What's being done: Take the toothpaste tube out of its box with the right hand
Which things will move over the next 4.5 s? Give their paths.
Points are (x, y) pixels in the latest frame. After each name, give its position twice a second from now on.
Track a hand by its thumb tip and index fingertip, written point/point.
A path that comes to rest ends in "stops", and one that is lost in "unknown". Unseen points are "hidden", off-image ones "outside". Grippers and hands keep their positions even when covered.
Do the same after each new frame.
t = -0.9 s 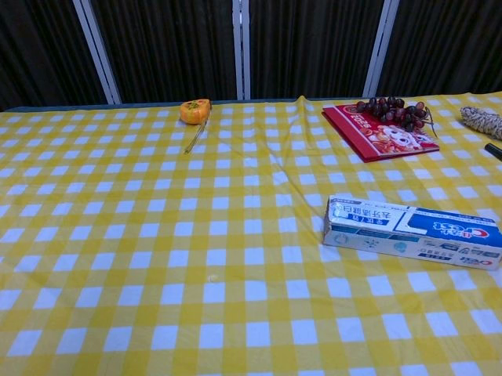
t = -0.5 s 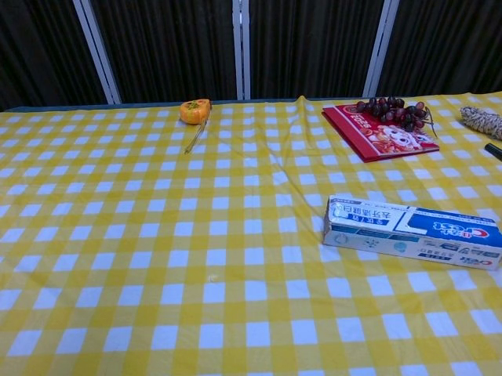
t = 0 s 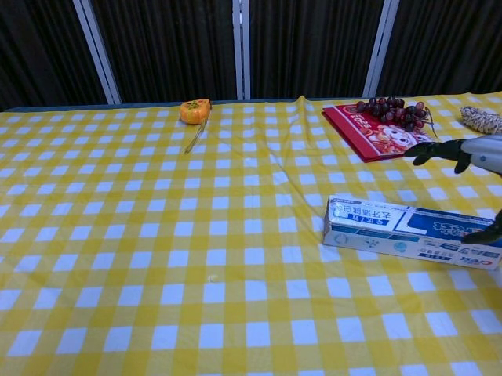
blue and white Crest toothpaste box: (413, 232) (413, 232) (417, 222) (429, 147) (420, 48) (407, 35) (412, 55) (363, 186) (353, 233) (355, 244)
right robot hand: (463, 240)/(404, 154) (428, 251)/(385, 194) (426, 237)/(397, 193) (448, 161)/(406, 119) (464, 41)/(404, 18) (438, 20)/(385, 13) (454, 47)/(398, 24) (404, 174)/(333, 125) (449, 125)/(394, 100) (494, 67)/(452, 63)

